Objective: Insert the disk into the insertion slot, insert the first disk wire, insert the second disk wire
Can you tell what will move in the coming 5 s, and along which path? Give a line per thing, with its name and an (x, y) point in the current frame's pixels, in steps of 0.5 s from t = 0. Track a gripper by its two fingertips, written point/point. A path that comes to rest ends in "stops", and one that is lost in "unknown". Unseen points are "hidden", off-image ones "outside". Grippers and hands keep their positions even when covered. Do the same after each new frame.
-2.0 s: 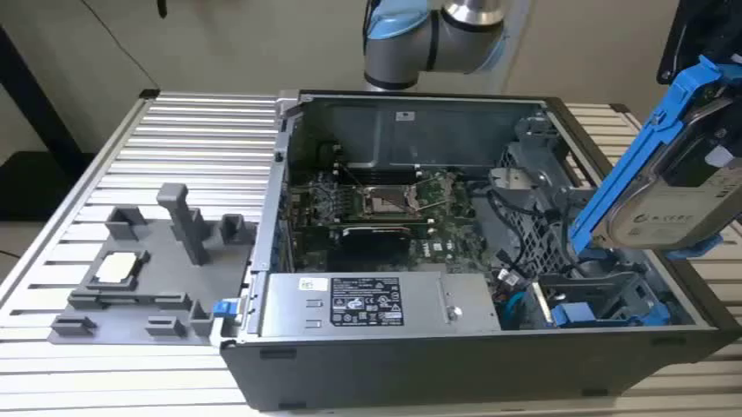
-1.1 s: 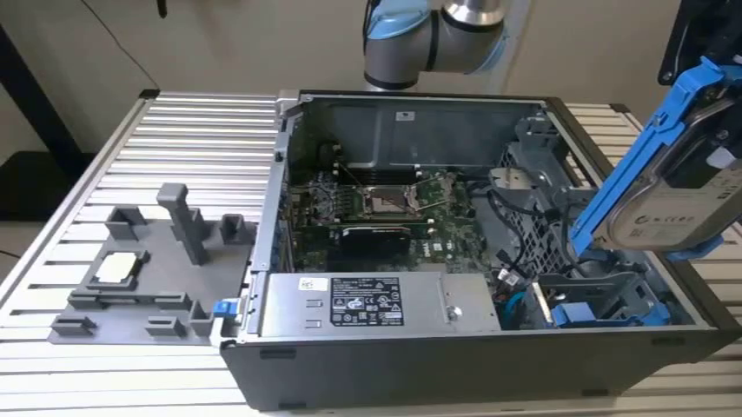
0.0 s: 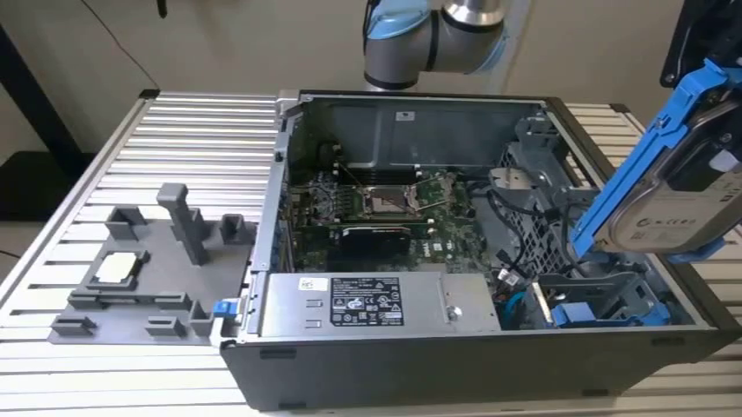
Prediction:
hard disk in blue caddy: (696, 176) (696, 177) (698, 180) (699, 185) (697, 190) (695, 195) (694, 197) (694, 198) stops
gripper: (661, 163)/(682, 186) (661, 164)/(683, 186) (664, 167)/(686, 189) (665, 172)/(686, 195) (661, 181)/(682, 204) (660, 180)/(680, 204) (660, 181)/(680, 204) (659, 182)/(679, 205) stops

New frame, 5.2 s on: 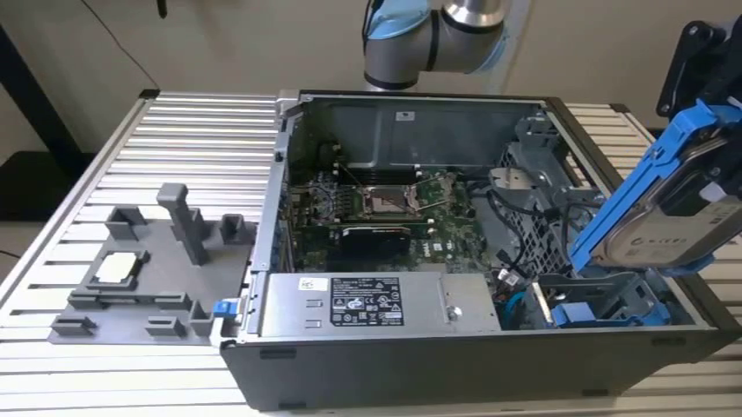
hard disk in blue caddy: (691, 204) (690, 205) (689, 207) (686, 213) (682, 219) (675, 225) (666, 230) (657, 234) (649, 238) (642, 241) (636, 243)
gripper: (656, 187)/(675, 210) (656, 187)/(675, 210) (656, 189)/(675, 213) (658, 194)/(678, 217) (655, 202)/(674, 225) (648, 210)/(666, 234) (640, 216)/(657, 239) (633, 223)/(649, 245) (625, 227)/(641, 250) (618, 230)/(632, 252) (613, 233)/(626, 255)

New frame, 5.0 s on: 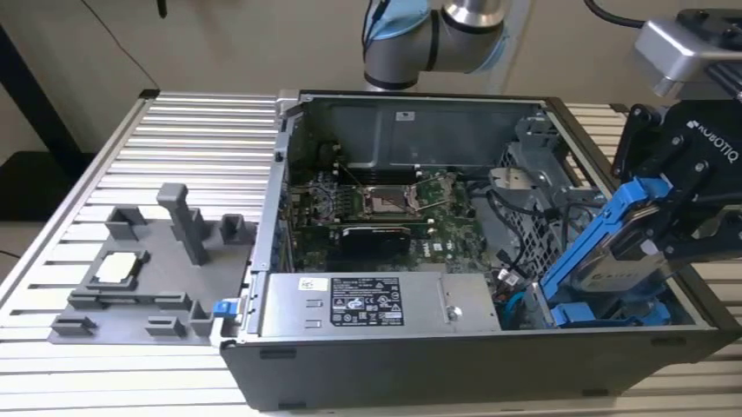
hard disk in blue caddy: (636, 243) (631, 250) (625, 256) (619, 261) (618, 264) (617, 268) (615, 271) (613, 271) (611, 271) stops
gripper: (613, 233)/(626, 255) (607, 239)/(620, 261) (602, 245)/(615, 267) (598, 252)/(610, 273) (595, 255)/(607, 277) (595, 255)/(607, 277) (593, 251)/(610, 281) (593, 252)/(609, 280) (594, 256)/(606, 277) stops

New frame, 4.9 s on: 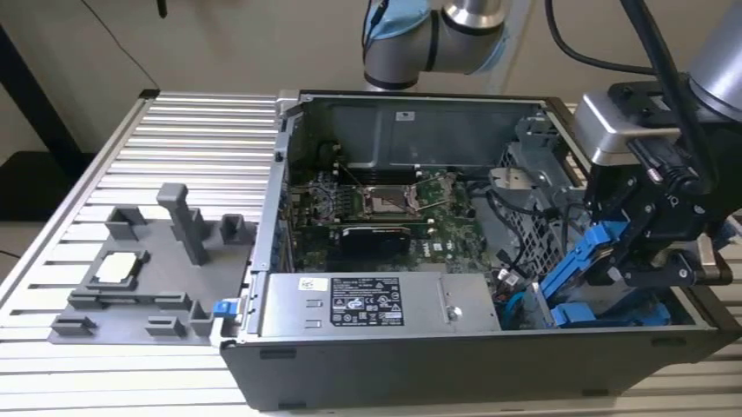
gripper: (589, 257)/(601, 278) (586, 261)/(598, 282) (587, 261)/(598, 283) (588, 255)/(604, 283) (588, 254)/(604, 283) (590, 258)/(602, 279) (596, 248)/(608, 269) (592, 248)/(604, 270) (589, 251)/(601, 273) (589, 250)/(602, 274) (598, 233)/(616, 263)

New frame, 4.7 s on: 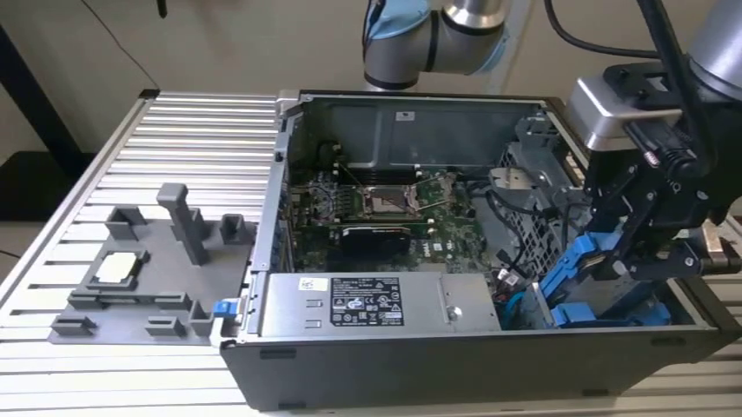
hard disk in blue caddy: (604, 276) (598, 284) (592, 292) (587, 300) (581, 308) stops
gripper: (591, 242)/(608, 272) (603, 226)/(621, 256) (607, 219)/(626, 250) (612, 214)/(630, 244) (629, 216)/(649, 245) (644, 216)/(664, 246) (645, 216)/(666, 246) (646, 216)/(666, 246) (651, 217)/(671, 246) (650, 216)/(670, 245) (647, 211)/(665, 240)

